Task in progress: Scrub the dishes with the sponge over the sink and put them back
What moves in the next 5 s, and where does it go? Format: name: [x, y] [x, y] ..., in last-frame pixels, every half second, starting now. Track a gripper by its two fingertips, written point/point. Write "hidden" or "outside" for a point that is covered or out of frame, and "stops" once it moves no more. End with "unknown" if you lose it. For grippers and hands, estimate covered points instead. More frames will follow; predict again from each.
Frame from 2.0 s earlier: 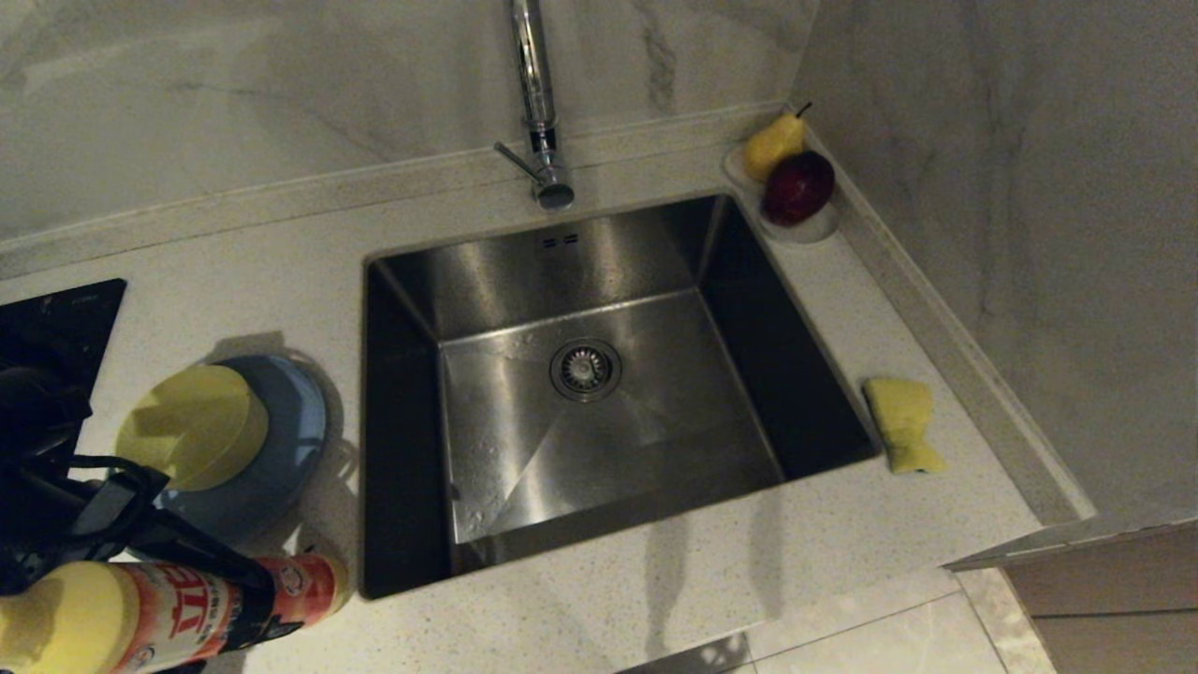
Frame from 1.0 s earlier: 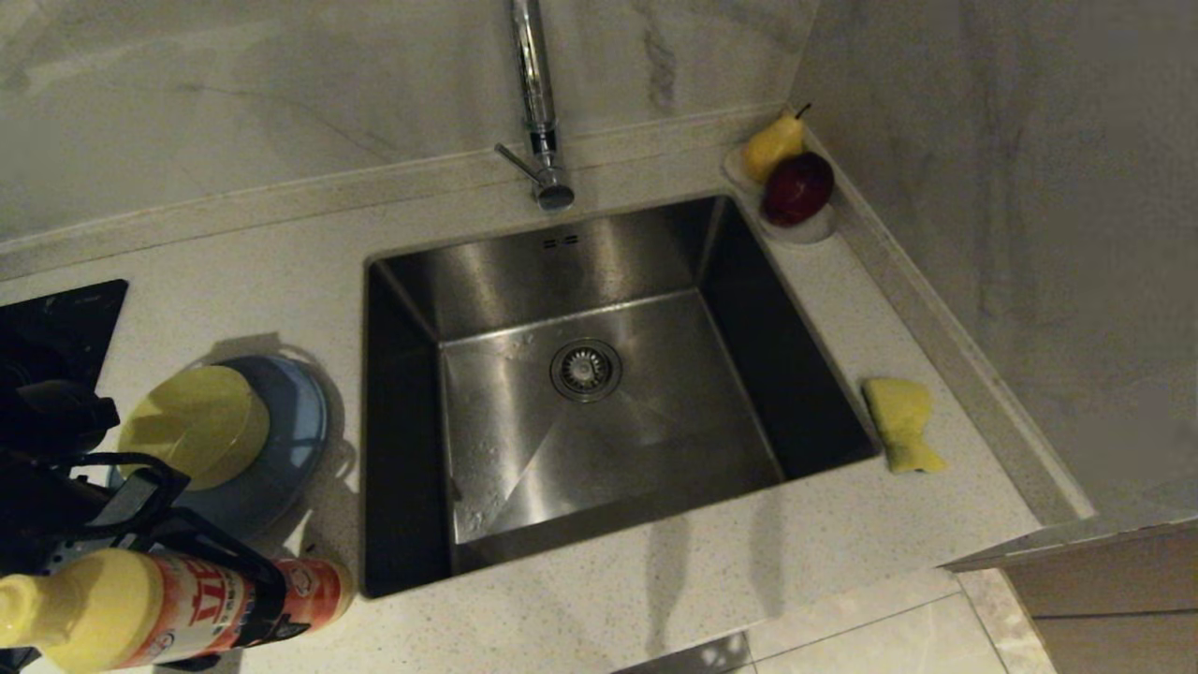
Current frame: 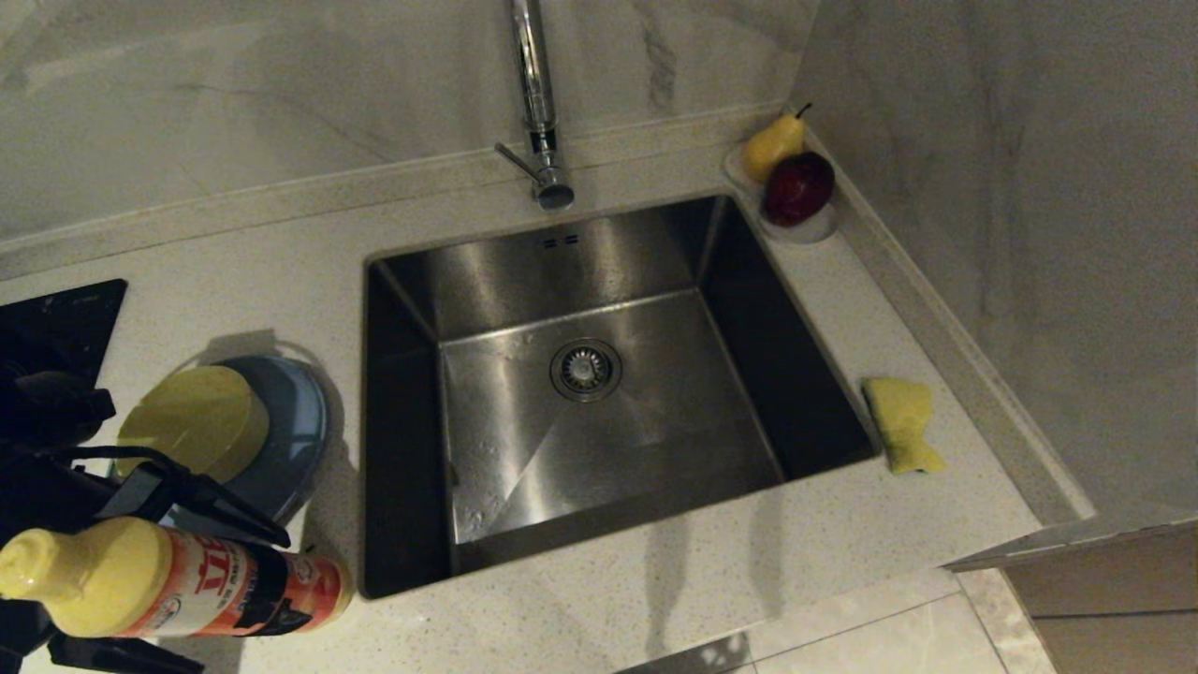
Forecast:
robot's left gripper: outside/[282, 548] [180, 660]/[280, 518] [172, 633]/[271, 491] [141, 607]/[239, 469] [131, 560]/[225, 429] [104, 524]/[200, 404] [101, 420]/[154, 367] [69, 276]/[70, 275] outside outside outside

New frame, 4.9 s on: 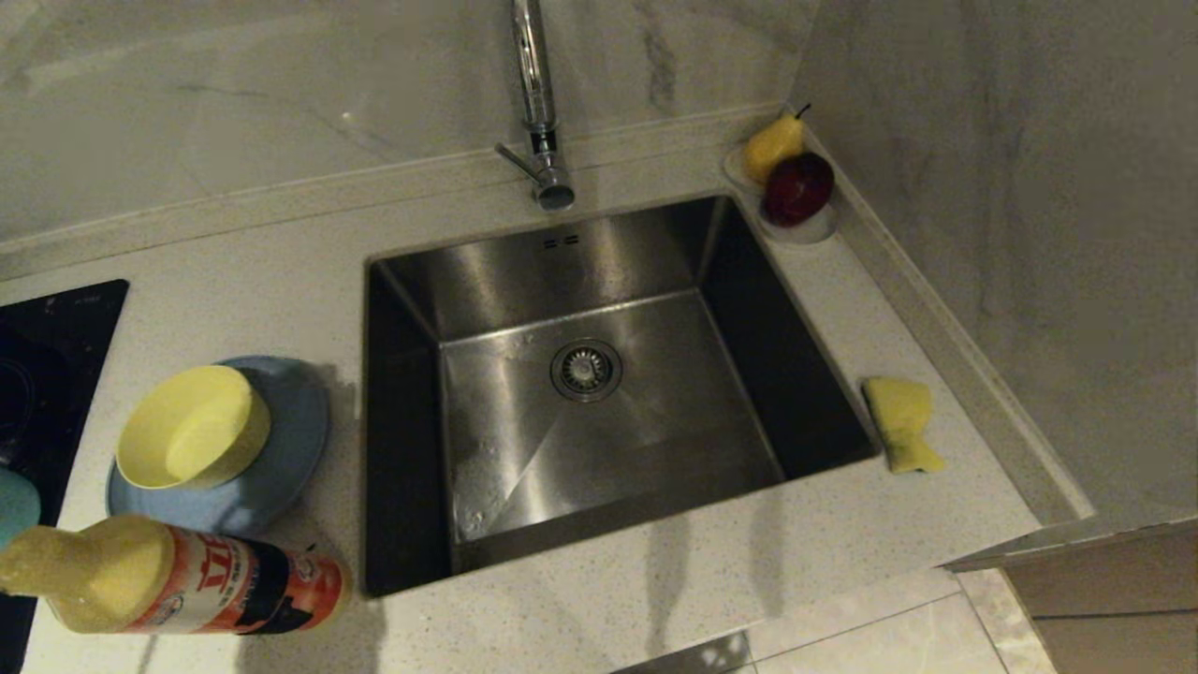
robot's left gripper: outside outside outside [106, 637]/[107, 639] outside outside outside outside outside outside/[80, 662] [53, 567]/[159, 643]

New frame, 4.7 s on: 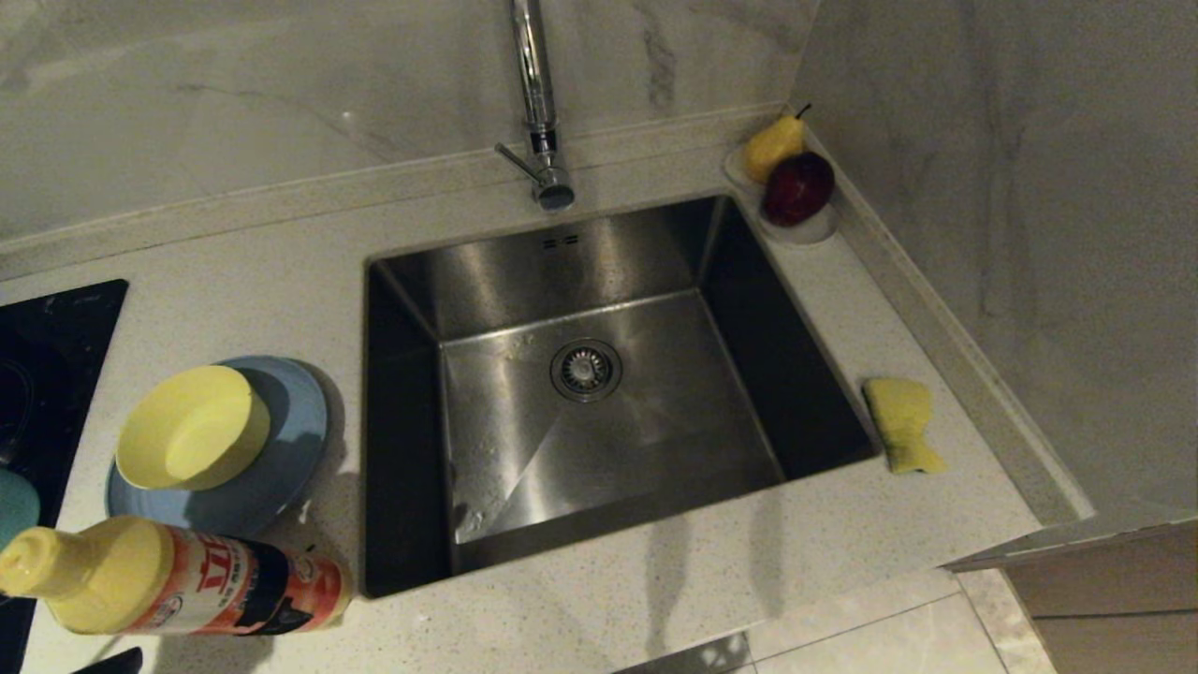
yellow dish soap bottle with orange label: [168, 584] [168, 584] [168, 584] [168, 584] [168, 584] [168, 584] [168, 584] [171, 584] [175, 584] [122, 474] [56, 319]
robot's left gripper: [23, 581]/[129, 659] [71, 560]/[178, 639] [99, 566]/[202, 646] [119, 573]/[218, 658] [130, 543]/[230, 621] [137, 532]/[237, 608] [141, 530]/[240, 603] [165, 545]/[218, 588] [163, 551]/[208, 588] [52, 430]/[101, 456] outside

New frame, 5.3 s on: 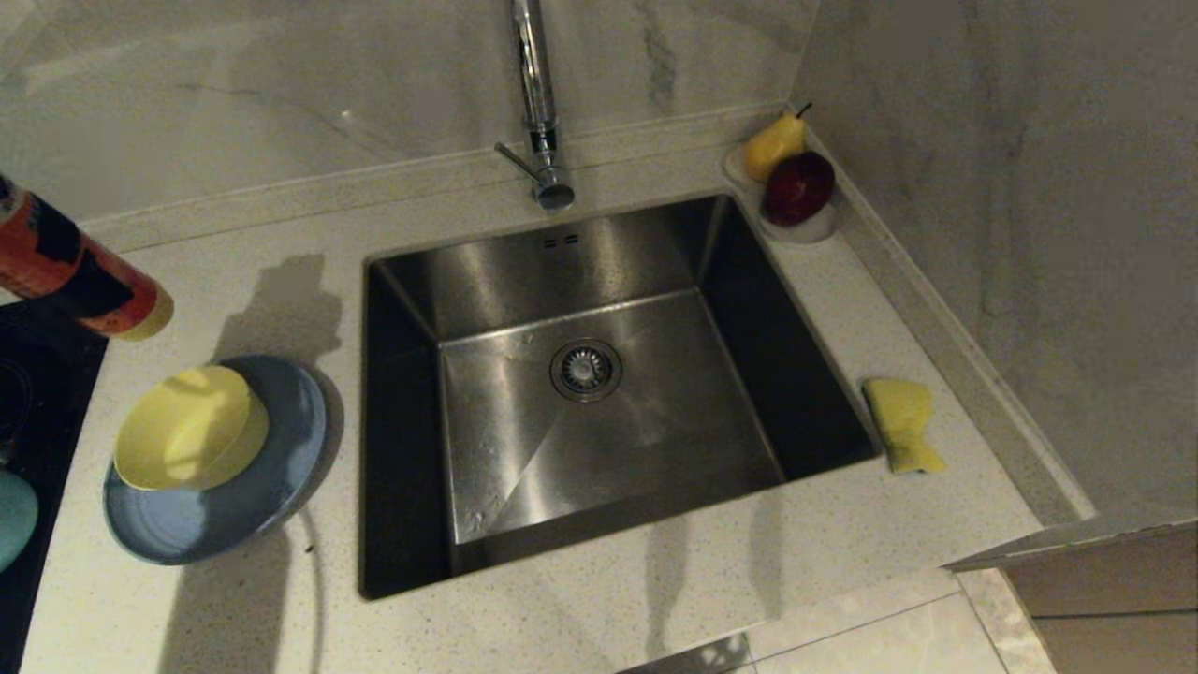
yellow dish soap bottle with orange label: [28, 241] [62, 227] [97, 213] [120, 200] [122, 187] [125, 177] [131, 183] [137, 190] stops
robot's left gripper: outside [6, 168]/[73, 152] [38, 173]/[94, 152] [73, 191]/[125, 171] [74, 172]/[126, 154] [77, 164]/[130, 149] [88, 173]/[141, 158] [89, 176]/[141, 161] [83, 190]/[155, 169] [53, 175]/[154, 145] outside/[68, 36]

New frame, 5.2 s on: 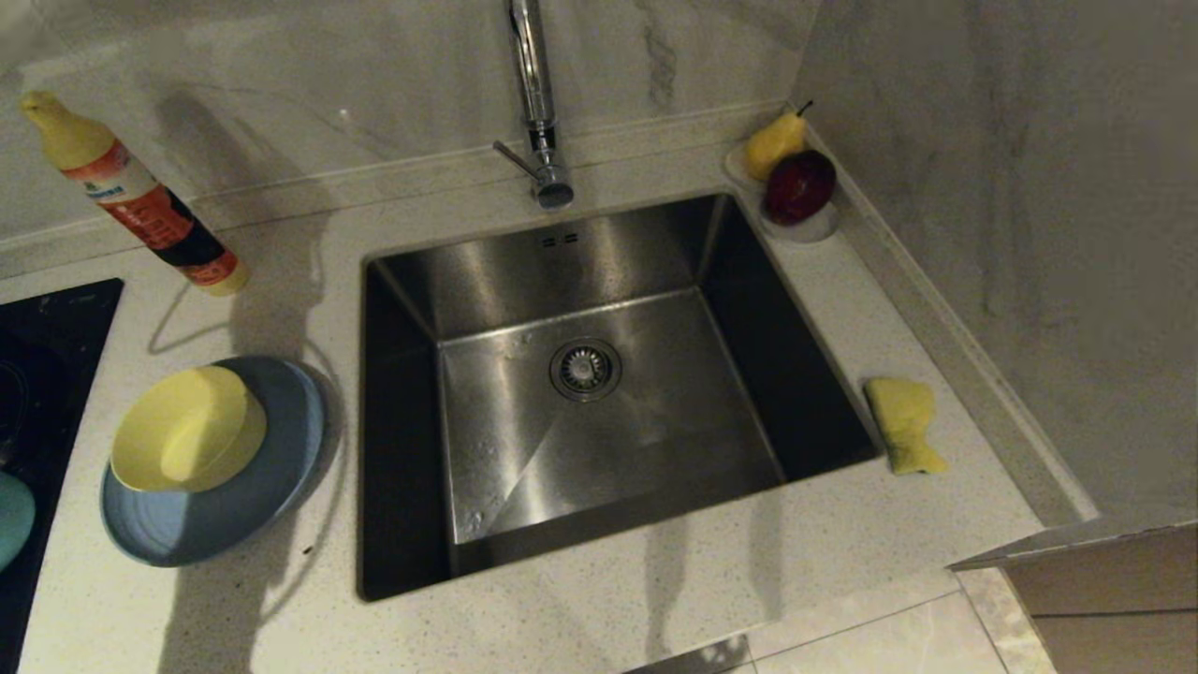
robot's left gripper: outside outside [12, 276]/[14, 276] [197, 239]/[198, 238] [358, 165]/[359, 164] [409, 142]/[410, 141] [439, 119]/[440, 118] [460, 125]/[461, 125] [473, 131]/[474, 130] [480, 136]/[480, 135] [491, 141]/[492, 141]

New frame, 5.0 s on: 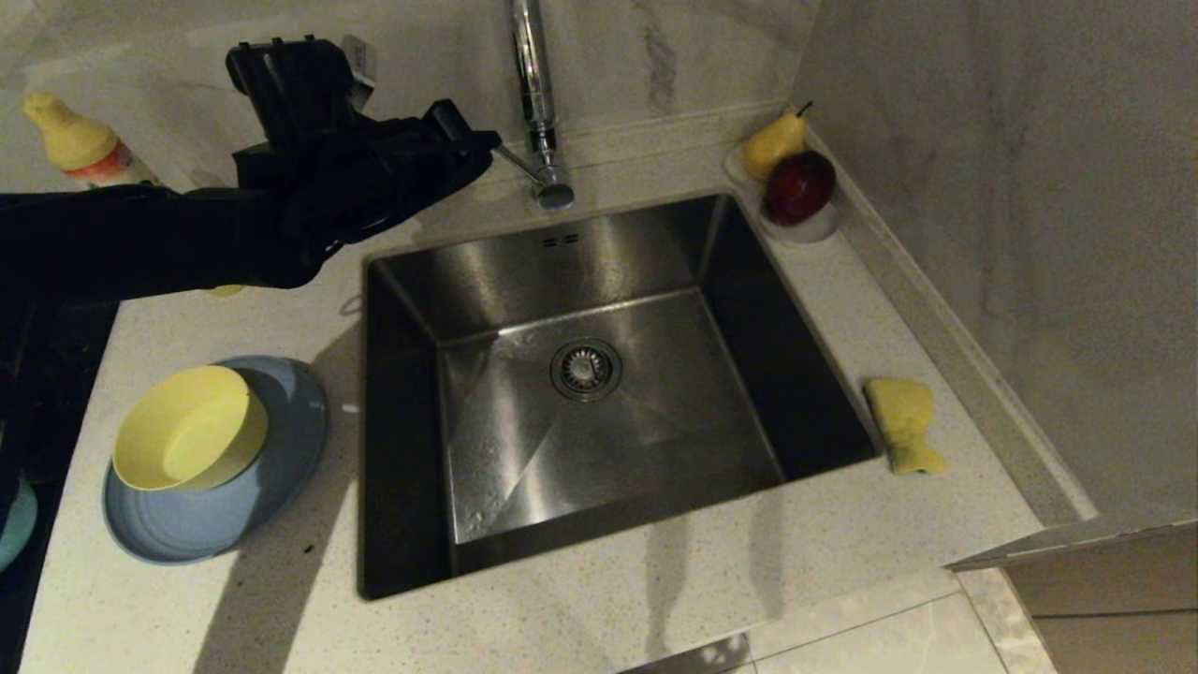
chrome faucet lever: [518, 161] [520, 175] [524, 185] stops
robot's left gripper: [491, 141]/[492, 141] [499, 156]/[500, 155] [508, 179]/[508, 178] [466, 141]/[467, 140] [359, 111]/[360, 111] [109, 158]/[111, 157] outside outside outside outside outside

